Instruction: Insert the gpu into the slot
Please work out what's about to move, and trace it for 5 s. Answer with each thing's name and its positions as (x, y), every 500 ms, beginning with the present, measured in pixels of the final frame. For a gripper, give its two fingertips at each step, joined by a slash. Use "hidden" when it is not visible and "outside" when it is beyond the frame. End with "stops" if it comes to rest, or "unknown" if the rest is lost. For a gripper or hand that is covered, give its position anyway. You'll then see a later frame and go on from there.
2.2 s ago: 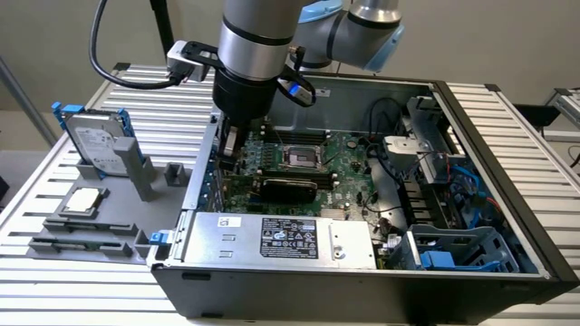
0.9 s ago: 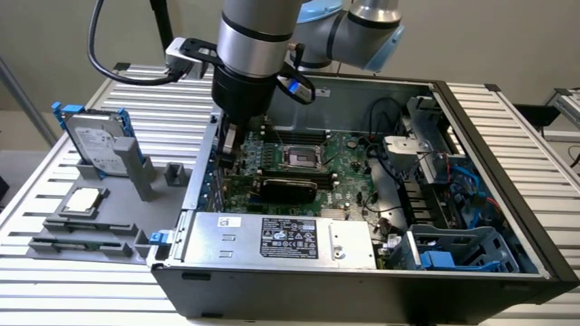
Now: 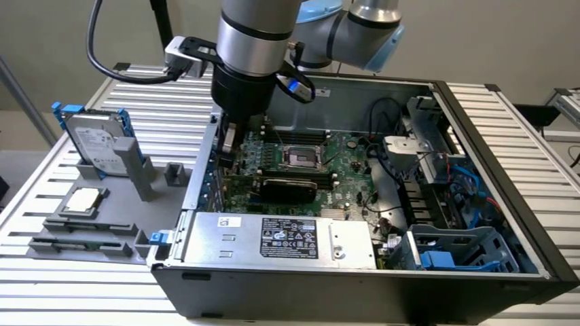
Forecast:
gripper: (226, 163)/(226, 163) (225, 163)/(225, 163) (225, 163)/(225, 163) (225, 164)/(225, 164) (225, 165)/(225, 165) (225, 163)/(225, 163) (232, 163)/(232, 163) (246, 164)/(245, 165) (259, 165)/(259, 166) (273, 166)/(273, 166) (282, 166)/(282, 166)

